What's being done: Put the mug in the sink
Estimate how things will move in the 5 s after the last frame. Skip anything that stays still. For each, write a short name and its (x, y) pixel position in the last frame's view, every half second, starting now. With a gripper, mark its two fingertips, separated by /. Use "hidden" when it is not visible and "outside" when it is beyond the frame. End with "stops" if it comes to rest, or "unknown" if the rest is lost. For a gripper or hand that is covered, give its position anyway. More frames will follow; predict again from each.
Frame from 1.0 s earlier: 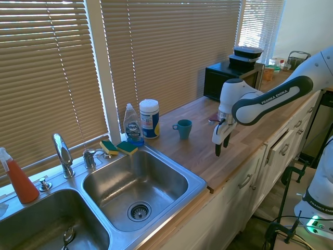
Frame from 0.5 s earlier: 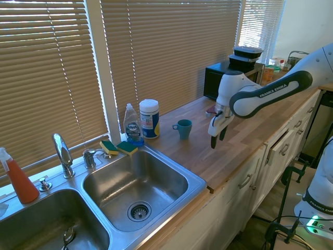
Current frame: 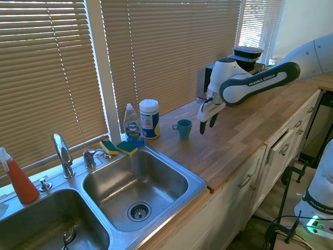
teal mug: (184, 129) (184, 129) (184, 129) (184, 129) (184, 129) (184, 129) (184, 130) (180, 128) (165, 133) (145, 157) (137, 178)
gripper: (210, 126)/(201, 132) (197, 118)/(187, 124) (187, 120)/(176, 125) (184, 128)/(174, 133) (184, 131)/(174, 136) (183, 133)/(176, 137) (181, 134)/(179, 135) (177, 133)/(177, 133) (164, 136)/(163, 136) (140, 163)/(140, 164) (130, 183)/(130, 183)

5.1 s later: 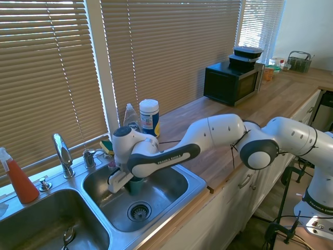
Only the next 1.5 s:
teal mug: (135, 184) (138, 194) (137, 200) (138, 202)
gripper: (131, 191)/(131, 191) (133, 198)/(133, 199) (134, 204)/(134, 204) (135, 203)/(132, 206)

